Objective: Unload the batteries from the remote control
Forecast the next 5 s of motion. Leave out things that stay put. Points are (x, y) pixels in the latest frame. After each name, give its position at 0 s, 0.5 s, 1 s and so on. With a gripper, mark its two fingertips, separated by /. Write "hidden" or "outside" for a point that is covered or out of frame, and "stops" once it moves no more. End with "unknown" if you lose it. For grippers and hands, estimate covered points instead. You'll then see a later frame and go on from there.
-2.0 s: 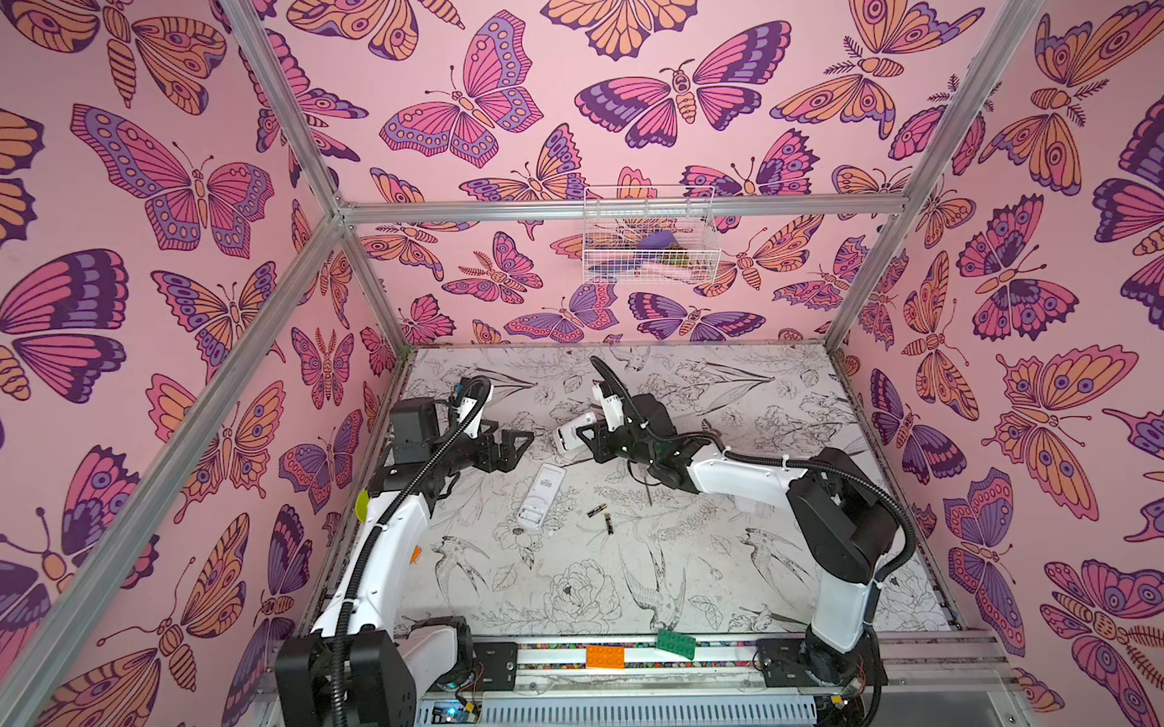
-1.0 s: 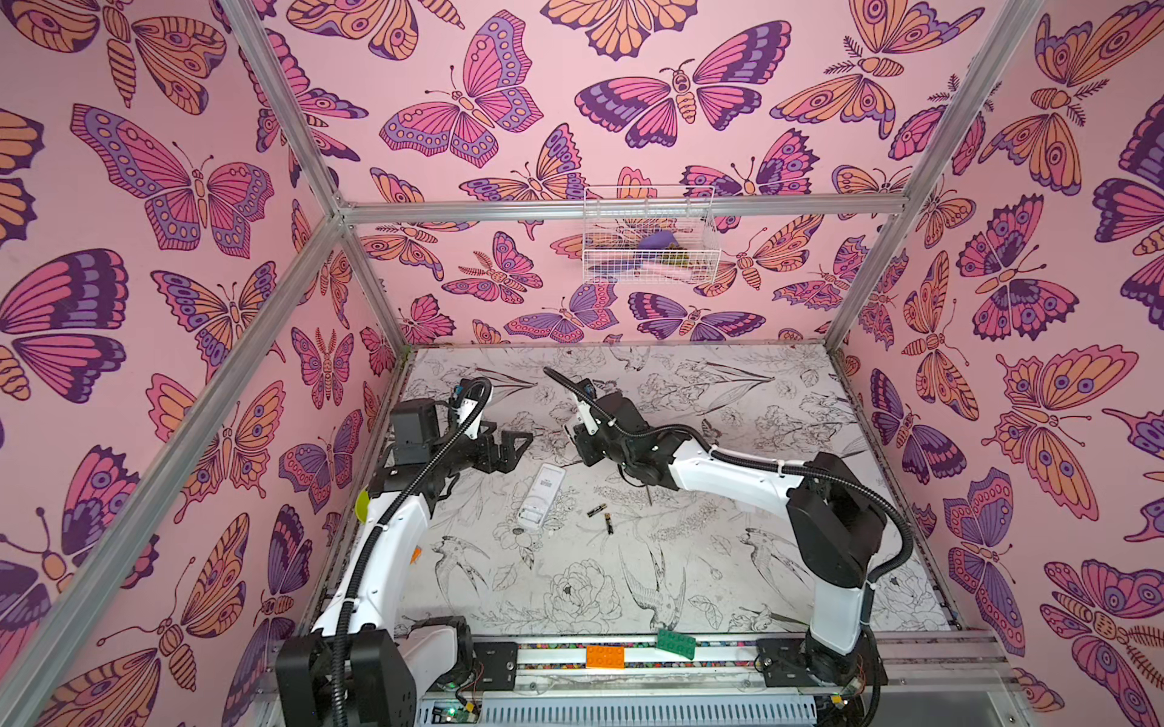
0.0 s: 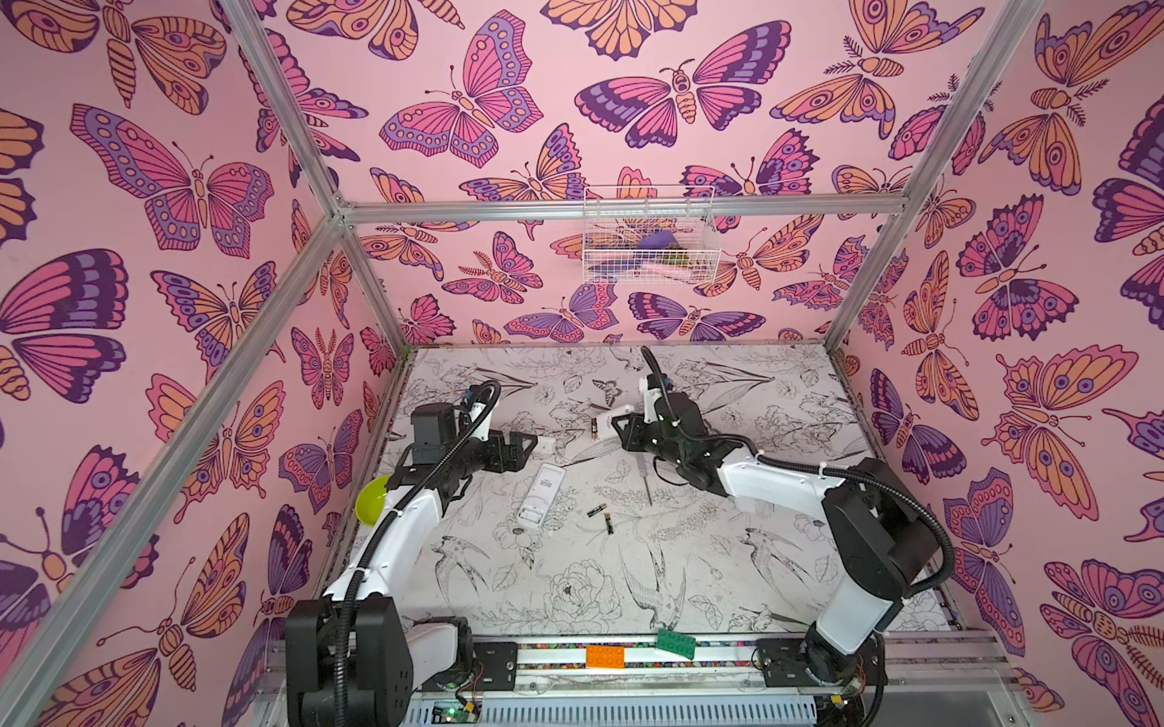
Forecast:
white remote control with batteries: (615, 423) (612, 445) (609, 463) (607, 468) stops
robot's left gripper: (501, 435)/(536, 439) (500, 432)/(535, 440) (497, 433)/(532, 440) (495, 432)/(530, 439) (493, 431)/(529, 438) (491, 430)/(527, 437) (490, 430)/(526, 437) (489, 430)/(526, 437) (489, 430)/(526, 437) (495, 429)/(529, 436) (516, 408)/(547, 430)
robot's right gripper: (612, 420)/(618, 421) (614, 438)/(618, 440) (611, 457)/(615, 461) (608, 464)/(618, 471) (608, 467)/(624, 474) (621, 470)/(640, 474) (637, 466)/(653, 466) (633, 462)/(647, 461) (641, 458)/(647, 458) (646, 427)/(651, 430) (654, 411)/(656, 416)

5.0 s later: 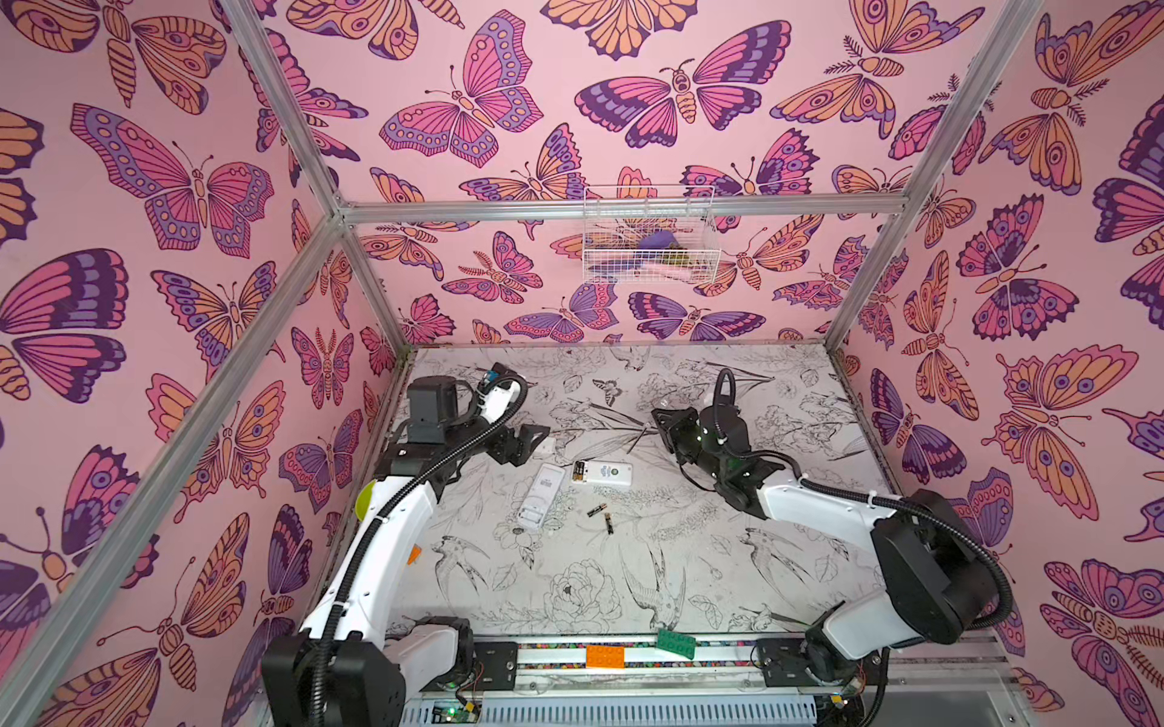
robot's left gripper: (516, 408)/(547, 430) (541, 397)/(559, 435) (593, 431)/(590, 468) (610, 436)/(607, 467) (621, 445)/(618, 472) (625, 444)/(625, 447) (620, 437)/(621, 439) (603, 404)/(604, 406) (600, 422)/(601, 422) (606, 424)/(607, 424) (613, 413)/(613, 412)
robot's right gripper: (654, 411)/(656, 416) (663, 421)/(663, 427) (653, 434)/(653, 441) (643, 443)/(642, 450) (643, 441)/(642, 448) (645, 438)/(643, 445) (658, 427)/(654, 449) (718, 408)/(733, 431) (688, 400)/(713, 411) (659, 395)/(667, 403) (644, 406)/(645, 412)

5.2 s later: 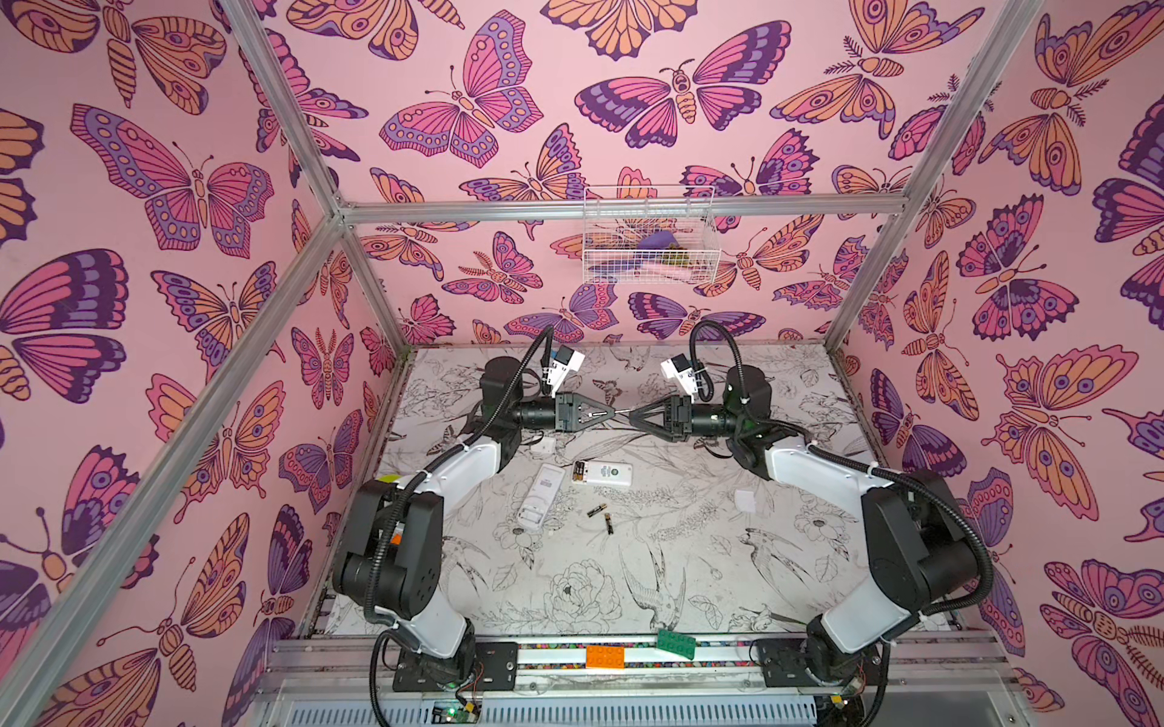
robot's left gripper: (615, 413)/(615, 413) (619, 417)/(619, 417) (620, 420)/(620, 420) (617, 423)/(619, 422) (561, 385)/(573, 399) (576, 428)/(578, 465) (581, 455)/(577, 491) (582, 457)/(578, 487) stops
robot's right gripper: (630, 417)/(631, 422) (635, 408)/(634, 412) (633, 416)/(633, 418) (636, 424)/(636, 424) (653, 438)/(655, 437) (656, 441)/(658, 438) (637, 453)/(640, 450) (623, 450)/(626, 447) (612, 456)/(615, 454) (604, 455)/(607, 452) (601, 452)/(604, 450)

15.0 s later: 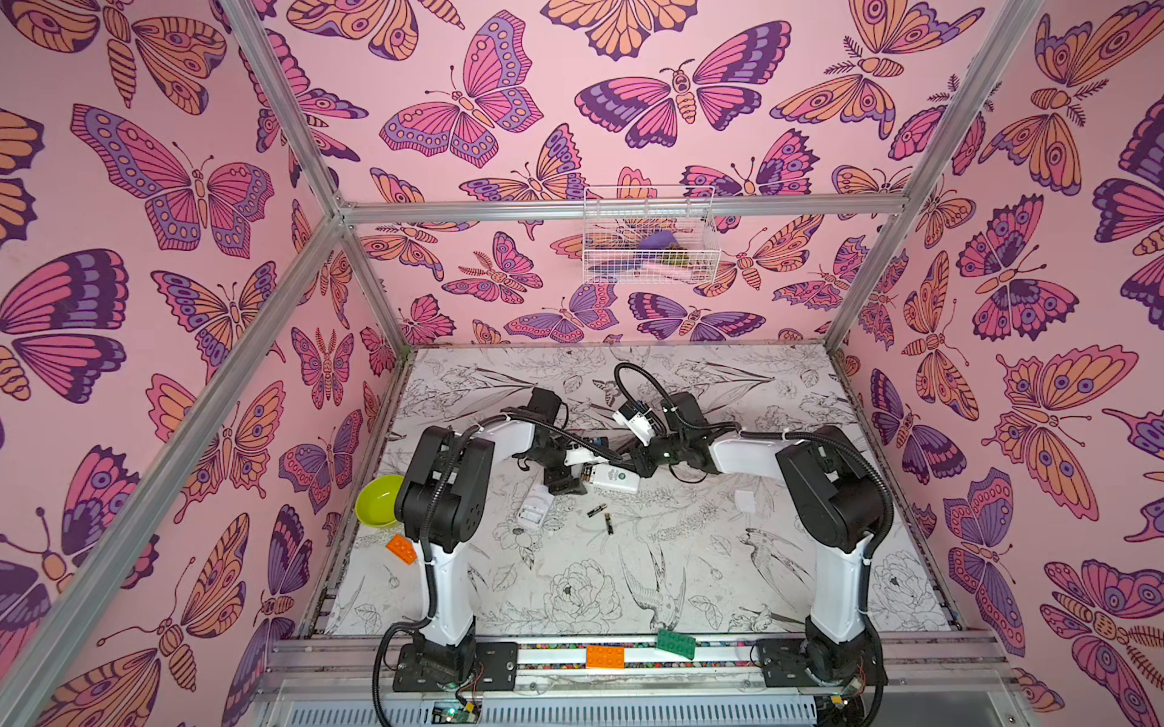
white remote control with batteries: (609, 476) (609, 475) (608, 473) (607, 471) (607, 471) (609, 471) (634, 477) (658, 485) stops
robot's left gripper: (584, 462)/(584, 493) (584, 462)/(584, 490) (583, 464)/(584, 488) (583, 464)/(584, 487) (583, 463)/(584, 488) (582, 465)/(582, 488) (605, 465)/(604, 487) (630, 478)/(632, 501) (627, 476)/(634, 505) (619, 482)/(632, 523) (627, 474)/(643, 512)
robot's right gripper: (609, 461)/(612, 458) (609, 459)/(612, 456) (604, 461)/(607, 457) (607, 470)/(609, 467) (615, 448)/(619, 448) (627, 454)/(632, 454) (660, 452)/(665, 452) (683, 458)/(688, 458) (676, 468)/(680, 466) (678, 457)/(682, 455) (680, 470)/(683, 467)

